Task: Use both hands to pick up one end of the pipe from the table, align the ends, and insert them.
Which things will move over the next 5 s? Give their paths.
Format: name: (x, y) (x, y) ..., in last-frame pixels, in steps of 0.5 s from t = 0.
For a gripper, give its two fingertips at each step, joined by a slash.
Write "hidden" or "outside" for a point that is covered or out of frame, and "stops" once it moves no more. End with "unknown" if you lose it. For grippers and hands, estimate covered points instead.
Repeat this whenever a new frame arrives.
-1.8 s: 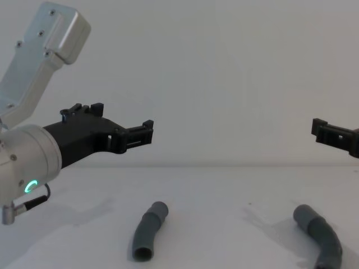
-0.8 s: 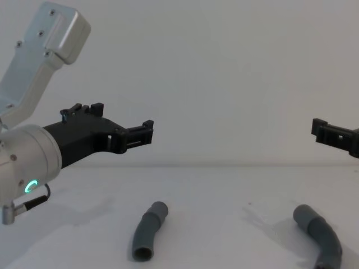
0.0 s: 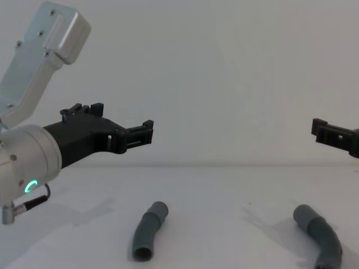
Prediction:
gray corrugated pipe with white connector: (150, 229) (150, 229) (150, 229) (150, 229) (150, 229) (150, 229) (150, 229) (150, 229) (151, 229) (155, 231) (157, 231)
robot's left gripper: (103, 107)/(150, 126) (103, 107)/(150, 126) (111, 117)/(157, 135) (122, 143)/(167, 162) (127, 168)/(171, 188) (130, 185)/(175, 207) (140, 201)/(185, 218) (144, 209)/(190, 225) (140, 215)/(187, 232) (147, 219)/(177, 230) (152, 222)/(169, 228)

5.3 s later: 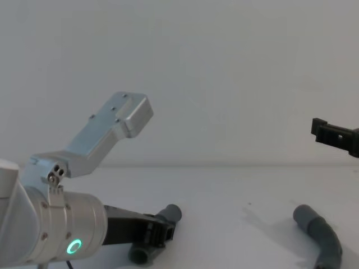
robot's right gripper: (315, 121)/outside (301, 115)/(352, 108) (300, 133)/(352, 126) (303, 171)/(353, 161) (305, 200)/(353, 187) (301, 222)/(349, 205) (293, 232)/(339, 212) (289, 236)/(335, 216) (286, 239)/(334, 221) (285, 241)/(333, 225) (295, 238)/(321, 230)

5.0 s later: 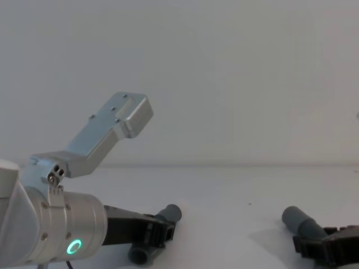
gray corrugated pipe with white connector: (157, 231) (157, 231) (157, 231) (162, 221) (168, 199) (172, 191) (169, 187) (169, 182) (179, 177) (183, 181) (182, 187)
gray corrugated pipe with socket: (316, 240) (315, 243) (315, 243) (311, 225) (310, 199) (315, 193) (323, 193) (330, 195) (330, 202) (328, 207) (329, 208)
robot's left gripper: (152, 222)/(169, 228) (152, 222)/(169, 228) (152, 222)/(169, 228) (156, 216)/(173, 222) (164, 190)/(179, 197) (172, 184)/(186, 192) (169, 180)/(180, 188) (169, 177)/(178, 184) (182, 170)/(190, 177) (187, 176)/(193, 183) (184, 184)/(190, 191)
robot's right gripper: (295, 238)/(321, 230) (306, 236)/(315, 233) (306, 236)/(314, 233) (300, 220)/(308, 217) (298, 185)/(305, 182) (305, 185)/(310, 180) (319, 188)/(322, 182) (334, 193)/(334, 185) (328, 202)/(329, 193) (326, 208)/(326, 199) (328, 207)/(328, 198)

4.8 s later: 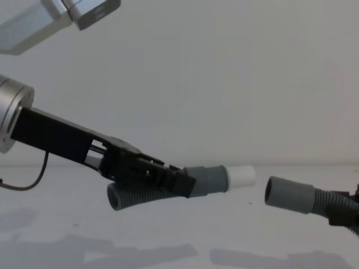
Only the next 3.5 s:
gray corrugated pipe with white connector: (181, 186) (185, 188) (189, 191) (193, 193) (194, 196) (191, 199) (188, 199) (187, 200)
gray corrugated pipe with socket: (329, 208) (329, 207) (328, 206) (326, 204) (321, 202) (313, 203) (308, 205) (306, 206)
robot's left gripper: (184, 182)/(190, 189) (187, 185)/(192, 192) (193, 186)/(198, 192) (195, 190)/(201, 197) (199, 192)/(205, 199) (196, 194)/(201, 200) (193, 196)/(198, 202) (193, 196)/(198, 202)
robot's right gripper: (328, 208)/(328, 199) (328, 206)/(328, 198) (326, 207)/(326, 198) (324, 202)/(324, 194) (319, 199)/(319, 191) (307, 201)/(307, 193) (302, 202)/(303, 194) (301, 202)/(301, 194)

